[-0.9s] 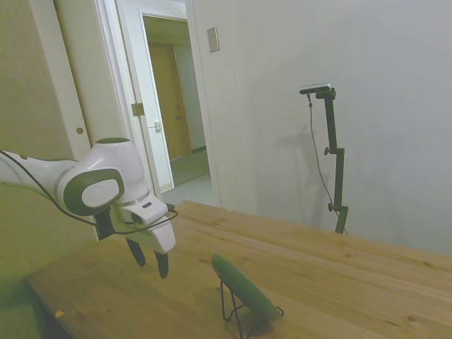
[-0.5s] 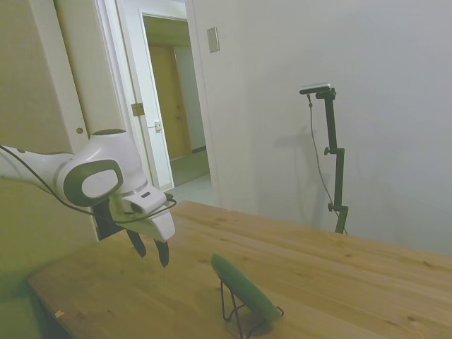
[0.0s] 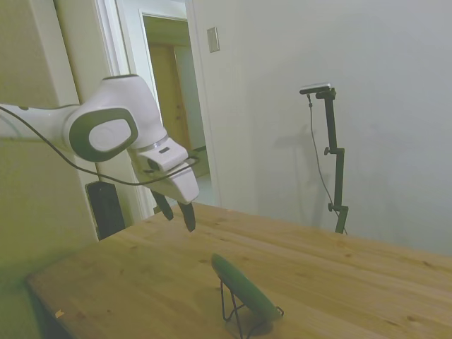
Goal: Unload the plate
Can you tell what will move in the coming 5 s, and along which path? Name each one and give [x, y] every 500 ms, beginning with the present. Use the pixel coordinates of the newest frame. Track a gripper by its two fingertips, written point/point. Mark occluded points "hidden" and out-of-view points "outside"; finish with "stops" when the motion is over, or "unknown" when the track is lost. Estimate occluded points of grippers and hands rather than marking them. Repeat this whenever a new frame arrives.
gripper: [190, 229]/[171, 218] [207, 218]/[185, 208] [237, 224]/[208, 211] [225, 238]/[194, 221] [244, 228]/[212, 211] [254, 240]/[219, 221] [250, 238]/[211, 220] [257, 248]/[218, 231] [252, 259]/[215, 244] [246, 263]/[210, 250] [239, 260]/[204, 248]

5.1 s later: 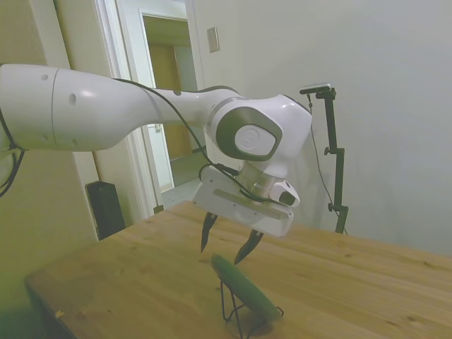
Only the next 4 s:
green plate: [246, 288] [246, 288] [246, 289] [245, 294] [246, 275] [249, 230] [256, 227] [256, 238] [255, 249]
gripper: [237, 261]/[203, 248] [223, 262]/[205, 254] [219, 260]/[214, 258] [219, 258]/[219, 258] [216, 237]/[216, 237] [221, 197]/[221, 197] [232, 207]/[232, 207] [228, 233]/[228, 233] [226, 249]/[226, 249]

